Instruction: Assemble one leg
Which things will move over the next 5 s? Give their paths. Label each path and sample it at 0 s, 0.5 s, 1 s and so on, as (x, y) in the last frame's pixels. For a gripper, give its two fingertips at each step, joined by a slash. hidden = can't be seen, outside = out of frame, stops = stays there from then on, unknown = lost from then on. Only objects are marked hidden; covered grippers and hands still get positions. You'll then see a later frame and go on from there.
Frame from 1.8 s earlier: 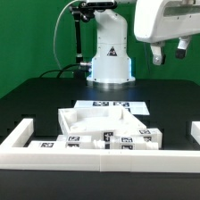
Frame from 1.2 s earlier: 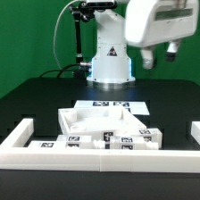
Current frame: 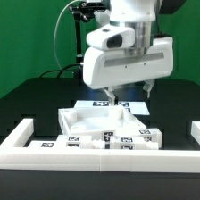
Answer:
white square tabletop: (101, 125) (101, 125) (101, 125) (99, 126) (119, 126) (143, 129) (153, 132) stops
white table leg with tags: (132, 146) (132, 146) (132, 146) (132, 146) (132, 146) (133, 149) (128, 150) (126, 150) stops
white table leg with tags: (141, 138) (141, 138) (141, 138) (141, 138) (144, 140) (155, 145) (171, 150) (174, 151) stops
gripper: (116, 106)/(142, 101) (117, 118)/(142, 113) (118, 128)/(142, 123) (129, 125)/(131, 125) (142, 125)/(144, 125) (177, 130)/(179, 130) (185, 134)/(188, 134) (182, 136)/(187, 136) (149, 110)/(176, 107) (120, 107)/(147, 102) (115, 117)/(140, 109)

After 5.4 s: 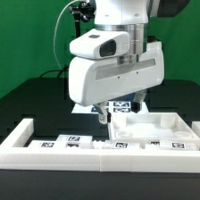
white table leg with tags: (78, 144) (78, 144) (78, 144) (77, 144) (74, 144) (72, 144) (72, 144) (72, 144) (73, 141) stops
white table leg with tags: (51, 150) (51, 150) (51, 150) (51, 150) (50, 150) (50, 150) (50, 150) (50, 150) (45, 149) stops
gripper: (108, 121)/(133, 112) (94, 133)/(115, 121) (86, 139)/(105, 126) (85, 141)/(104, 127) (80, 141)/(99, 128) (80, 137)/(100, 124) (78, 136)/(99, 124) (75, 143)/(95, 129) (73, 139)/(93, 127) (79, 131)/(99, 120) (78, 132)/(98, 121)

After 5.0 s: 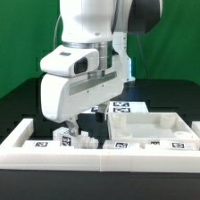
white table leg with tags: (73, 139) (70, 137) (72, 135) (73, 134) (75, 132) (76, 132) (74, 129) (71, 128) (66, 126) (68, 126) (71, 128)
gripper: (78, 132)/(98, 121) (71, 142)/(91, 130) (66, 142)/(86, 130) (71, 139)/(92, 128) (71, 137)/(83, 130) (75, 136)/(82, 131) (74, 134)/(80, 129) (73, 132)/(76, 126) (72, 128)/(66, 122) (74, 127)/(64, 122) (84, 125)/(68, 118)

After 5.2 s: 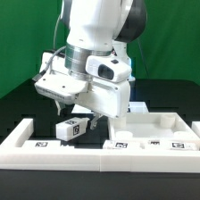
gripper: (87, 127)/(65, 117) (81, 106)/(56, 96) (79, 101)/(57, 91) (55, 101)/(55, 93) (43, 99)/(60, 94) (39, 103)/(67, 102) (43, 106)/(76, 108) (47, 109)/(75, 112) (50, 116)/(74, 120) (55, 115)/(79, 118) (58, 117)/(82, 122)

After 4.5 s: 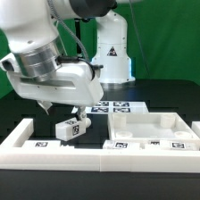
white table leg with tags: (72, 128) (72, 128) (72, 128) (72, 128) (72, 126) (93, 92) (110, 81) (139, 85) (153, 90) (185, 95) (185, 100)
gripper: (55, 115)/(79, 118) (58, 117)/(82, 122) (56, 120)/(81, 125) (57, 125)/(81, 128) (63, 125)/(74, 127) (90, 85)/(103, 85) (106, 77)/(120, 77) (133, 82)/(148, 82) (145, 85)/(161, 84) (176, 87)/(193, 86) (186, 92)/outside

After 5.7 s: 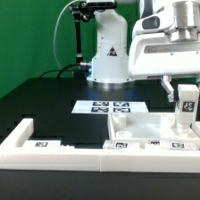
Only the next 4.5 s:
white table leg with tags: (187, 108) (187, 111) (187, 113) (186, 116) (185, 119) stops
gripper: (179, 101)/(194, 100) (179, 103)/(194, 103) (179, 104)/(195, 103) (176, 108)/(192, 108) (176, 111)/(194, 110) (172, 98)/outside (171, 102)/outside (170, 109)/outside (179, 110)/(195, 109) (178, 110)/(194, 110)

